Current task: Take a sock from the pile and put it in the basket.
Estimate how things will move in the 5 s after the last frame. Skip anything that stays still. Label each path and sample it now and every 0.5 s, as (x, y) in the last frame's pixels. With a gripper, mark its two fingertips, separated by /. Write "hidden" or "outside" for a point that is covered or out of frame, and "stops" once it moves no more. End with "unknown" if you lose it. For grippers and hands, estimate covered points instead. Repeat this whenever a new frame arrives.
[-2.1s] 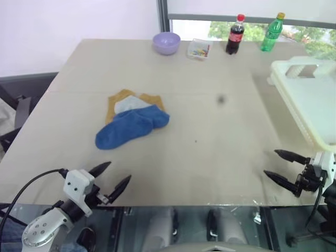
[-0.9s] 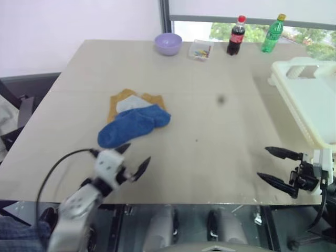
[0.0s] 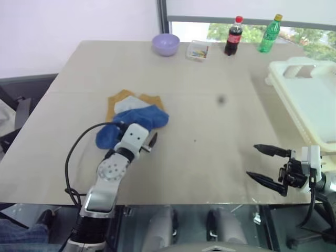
blue sock: (124, 130) (124, 130) (124, 131) (155, 142) (189, 138) (213, 143) (213, 143) (212, 146) (209, 151) (206, 156) (207, 157)
left gripper: (136, 123)/(157, 132) (139, 128)/(148, 131) (142, 134)/(147, 137) (172, 145)/(176, 149) (207, 144)/(210, 147) (229, 154)/(232, 157) (207, 136)/(216, 146) (191, 129)/(202, 139) (192, 136)/(203, 147) (192, 143)/(203, 154) (183, 133)/(192, 141)
right gripper: (254, 146)/(246, 172) (254, 146)/(247, 171) (254, 146)/(246, 172) (255, 144)/(247, 170) (258, 143)/(249, 167) (262, 139)/(253, 163) (259, 135)/(250, 159) (250, 137)/(242, 162) (241, 143)/(234, 168) (232, 149)/(225, 174) (235, 140)/(230, 163)

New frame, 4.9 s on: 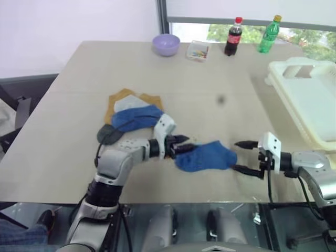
blue sock: (141, 117) (141, 117) (143, 118) (142, 118) (142, 118) (142, 118) (141, 117) (141, 115) (141, 112) (152, 112) (178, 115)
left gripper: (190, 138)/(198, 146) (158, 112)/(167, 120) (156, 112)/(168, 118) (156, 112)/(169, 118) (156, 111)/(169, 119) (154, 112)/(167, 120) (152, 111)/(164, 118) (153, 107)/(161, 111) (153, 104)/(158, 105) (166, 104)/(171, 105) (195, 109)/(200, 111)
right gripper: (234, 144)/(229, 166) (238, 127)/(234, 154) (234, 132)/(229, 157) (233, 134)/(228, 159) (231, 136)/(227, 161) (232, 137)/(227, 161) (232, 137)/(227, 161) (232, 138)/(227, 162) (232, 139)/(227, 164) (232, 136)/(227, 161) (239, 129)/(231, 150)

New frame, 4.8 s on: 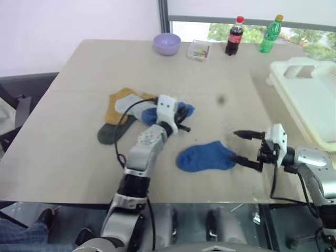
blue sock: (168, 113) (192, 117) (202, 118) (202, 119) (198, 119) (202, 120) (205, 121) (205, 120) (207, 128) (212, 148) (212, 153)
left gripper: (185, 107)/(188, 109) (209, 111)/(218, 114) (198, 112)/(209, 115) (164, 110)/(174, 113) (168, 107)/(179, 109) (176, 109)/(187, 112) (182, 113)/(189, 115) (180, 113)/(182, 114) (178, 125)/(181, 127) (187, 150)/(190, 152) (186, 152)/(190, 155)
right gripper: (233, 132)/(227, 157) (248, 124)/(236, 140) (241, 120)/(229, 128) (219, 118)/(211, 121) (217, 122)/(214, 124) (222, 124)/(220, 126) (226, 125)/(224, 127) (229, 124)/(227, 126) (232, 126)/(230, 129) (233, 137)/(230, 140) (235, 143)/(232, 147)

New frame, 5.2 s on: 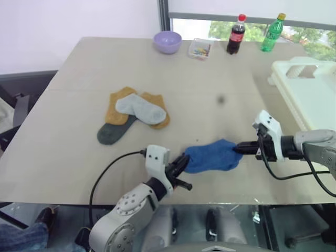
left gripper: (185, 153)/(190, 156) (185, 159)/(191, 162) (185, 159)/(190, 162) (184, 156)/(189, 159) (183, 154)/(188, 156) (185, 150)/(191, 153) (189, 153)/(194, 156) (192, 155)/(198, 160) (194, 154)/(199, 157) (197, 153)/(200, 155) (204, 148)/(206, 150)
right gripper: (236, 145)/(233, 150) (234, 149)/(230, 153) (232, 130)/(226, 141) (223, 137)/(220, 149) (214, 145)/(213, 158) (207, 149)/(208, 162) (207, 149)/(207, 162) (206, 148)/(206, 162) stops

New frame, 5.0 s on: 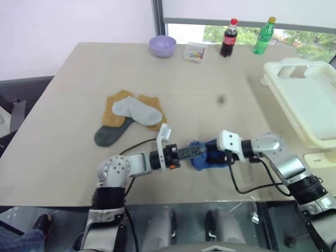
blue sock: (212, 155) (217, 153) (217, 153) (218, 151) (220, 149) (226, 146) (227, 146) (228, 147) (225, 148) (223, 149) (225, 138)
blue sock: (212, 154) (217, 152) (217, 152) (218, 150) (220, 148) (226, 145) (227, 145) (228, 146) (225, 146) (223, 148) (225, 137)
left gripper: (204, 148)/(206, 150) (212, 145)/(215, 148) (207, 146)/(210, 148) (205, 152)/(211, 158) (210, 142)/(218, 148) (218, 130)/(229, 135) (223, 133)/(233, 140) (228, 137)/(237, 144) (227, 138)/(236, 144) (223, 130)/(233, 137) (203, 129)/(212, 143)
right gripper: (205, 146)/(206, 160) (208, 144)/(209, 158) (212, 143)/(212, 156) (213, 137)/(212, 148) (225, 131)/(222, 141) (246, 126)/(239, 134) (245, 130)/(236, 139) (243, 135)/(232, 143) (237, 141)/(227, 150) (230, 146)/(226, 150) (233, 137)/(230, 139)

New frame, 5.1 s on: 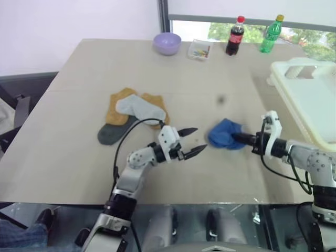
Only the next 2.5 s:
blue sock: (226, 135) (256, 107) (319, 75) (320, 102) (321, 102) (325, 103)
blue sock: (226, 134) (256, 106) (319, 74) (320, 101) (321, 101) (325, 102)
left gripper: (198, 129)/(207, 144) (215, 122)/(226, 138) (235, 106)/(248, 123) (239, 104)/(252, 124) (229, 108)/(242, 128) (215, 114)/(228, 132)
right gripper: (234, 134)/(232, 137) (265, 106)/(263, 109) (330, 76)/(328, 79) (329, 90)/(333, 104) outside (274, 90)/(266, 97)

